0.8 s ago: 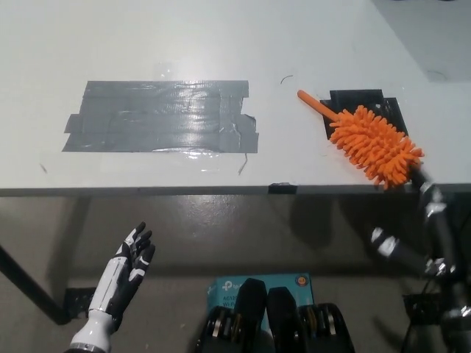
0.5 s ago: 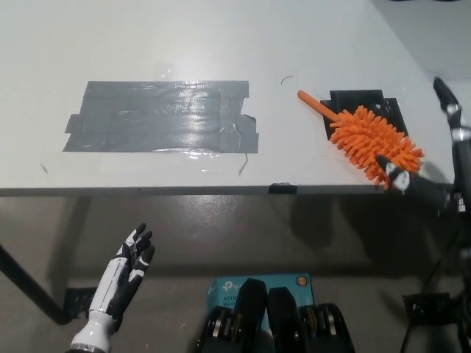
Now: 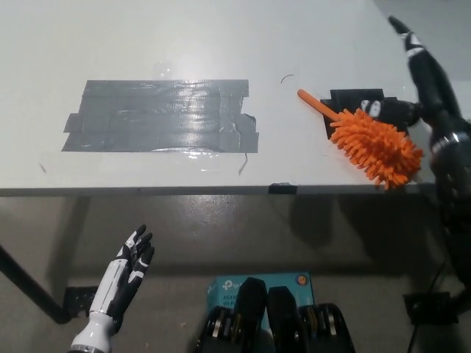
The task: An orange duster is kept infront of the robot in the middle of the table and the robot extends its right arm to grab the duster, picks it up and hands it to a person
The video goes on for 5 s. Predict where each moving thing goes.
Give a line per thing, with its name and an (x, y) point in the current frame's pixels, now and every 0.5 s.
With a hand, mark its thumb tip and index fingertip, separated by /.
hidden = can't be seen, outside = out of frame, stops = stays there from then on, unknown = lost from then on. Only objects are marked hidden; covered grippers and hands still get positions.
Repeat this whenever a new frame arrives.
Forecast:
orange duster: (369, 142) (369, 142) (369, 141) (375, 135) (379, 132) (381, 130) (378, 131) (372, 121) (348, 94) (329, 85) (321, 93)
left robot hand: (152, 248)/(144, 225) (151, 246)/(144, 224) (151, 244)/(144, 222) (153, 243)/(144, 219) (152, 240)/(144, 217) (152, 237)/(144, 215) (152, 237)/(145, 215) (152, 231)/(146, 210) (152, 230)/(146, 208) (154, 226)/(146, 202) (154, 225)/(146, 201)
right robot hand: (362, 105)/(390, 18) (347, 145)/(366, 78) (341, 160)/(371, 104) (359, 143)/(371, 99) (364, 137)/(377, 101) (372, 130)/(384, 103) (389, 120)/(393, 102) (380, 111)/(378, 94) (356, 91)/(349, 77) (335, 88)/(326, 73) (324, 94)/(313, 76)
human hand: outside outside outside outside outside outside outside outside outside (315, 21)/(283, 32) (304, 44)/(288, 53)

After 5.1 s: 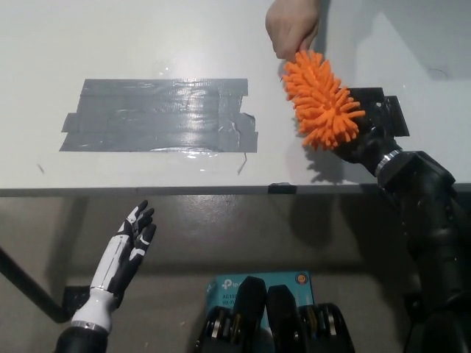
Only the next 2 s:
orange duster: (319, 96) (298, 75) hidden hidden hidden
left robot hand: (155, 225)/(146, 201) (152, 222)/(146, 198) (151, 217)/(147, 193) (153, 215)/(148, 190) (157, 221)/(150, 196)
right robot hand: (322, 96)/(311, 77) (304, 85)/(293, 66) (315, 89)/(302, 64) (382, 125)/(358, 80) (400, 186)/(388, 152)
human hand: (302, 50)/(290, 58) (290, 35)/(277, 42) outside outside outside

